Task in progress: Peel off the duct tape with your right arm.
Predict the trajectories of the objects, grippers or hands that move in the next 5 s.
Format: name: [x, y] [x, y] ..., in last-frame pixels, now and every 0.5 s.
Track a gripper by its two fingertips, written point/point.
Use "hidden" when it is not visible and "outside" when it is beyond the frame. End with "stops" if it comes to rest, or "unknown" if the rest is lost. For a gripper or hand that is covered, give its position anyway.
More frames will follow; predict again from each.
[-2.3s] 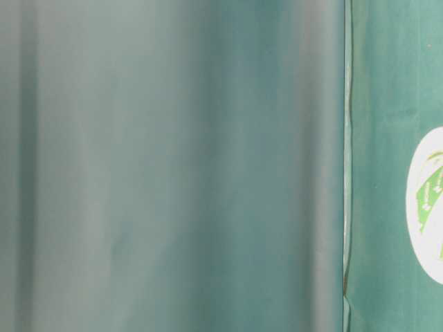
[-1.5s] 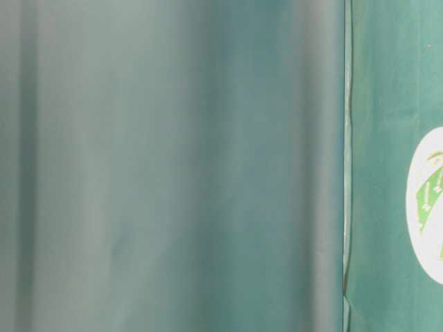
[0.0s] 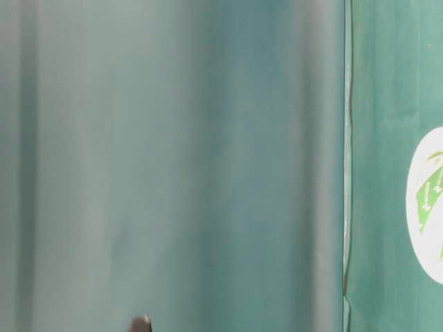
white duct tape roll: [428, 205] [428, 205] [428, 205] [428, 205] [428, 205] [428, 205] [428, 207] [425, 214] [407, 219] [300, 202] [212, 181]
left gripper: [137, 320]/[144, 317] [145, 235]/[164, 221] [211, 234]/[214, 216] [287, 231]/[279, 211] [376, 228]/[366, 207] [442, 228]/[434, 206] [442, 234]/[442, 212] [442, 232]/[442, 217] [442, 232]/[434, 224] [316, 213]/[301, 208] [228, 196]/[216, 190]

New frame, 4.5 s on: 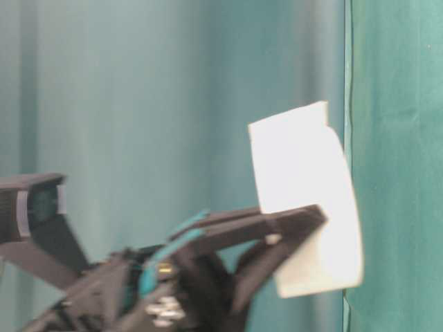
white duct tape roll: [307, 204] [215, 182] [211, 179] [209, 177] [211, 177] [217, 177] [219, 180] [219, 183] [219, 183] [218, 176] [217, 170]
left gripper: [324, 214]/[308, 210] [230, 197]/[218, 191] [226, 191]/[214, 186] [224, 187]/[213, 183] [226, 187]/[215, 182] [232, 186]/[221, 182] [234, 191]/[223, 185] [235, 192]/[224, 186] [235, 192]/[224, 186] [234, 187]/[222, 182] [233, 182]/[221, 178]
right gripper: outside outside outside outside [193, 24]/[187, 50] [213, 90]/[207, 100] [218, 106]/[211, 105] [214, 112]/[210, 108] [211, 111]/[208, 107] [207, 102]/[205, 98] [204, 93]/[202, 90]

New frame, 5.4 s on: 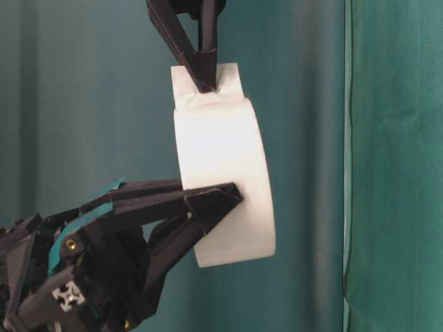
white duct tape roll: [224, 174] [235, 183] [230, 192] [228, 202] [197, 207] [162, 209] [108, 197] [76, 183] [83, 187] [96, 196] [111, 231]
left gripper: [242, 196]/[228, 187] [256, 219]/[240, 204] [264, 260]/[242, 235] [277, 303]/[245, 267] [259, 319]/[220, 284] [230, 331]/[187, 295] [157, 325]/[122, 284] [97, 331]/[69, 308] [108, 331]/[80, 311] [128, 331]/[97, 318] [146, 331]/[115, 331]
right gripper: [208, 91]/[206, 88] [213, 86]/[211, 83] [205, 69]/[204, 66] [202, 62]/[201, 58] [206, 58]/[205, 55] [209, 56]/[207, 52] [207, 53]/[206, 50] [211, 51]/[210, 48] [212, 51]/[211, 48] [220, 47]/[217, 47] [242, 31]/[230, 45]

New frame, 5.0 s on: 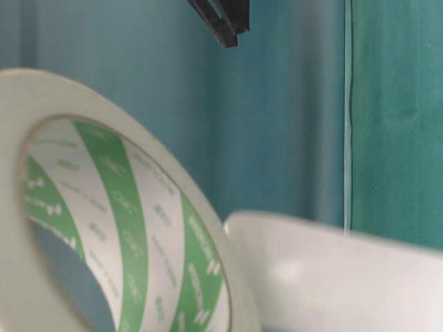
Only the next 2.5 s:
white duct tape roll: [111, 232] [158, 202] [193, 177] [219, 170] [258, 171] [298, 171]
left gripper: [145, 331]/[114, 331] [204, 298]/[171, 282] [230, 238]/[205, 220] [252, 215]/[231, 203] [293, 217]/[272, 205] [333, 220]/[313, 207]
right gripper: [242, 31]/[230, 46] [236, 11]/[227, 29] [237, 5]/[228, 23] [240, 4]/[230, 22] stops

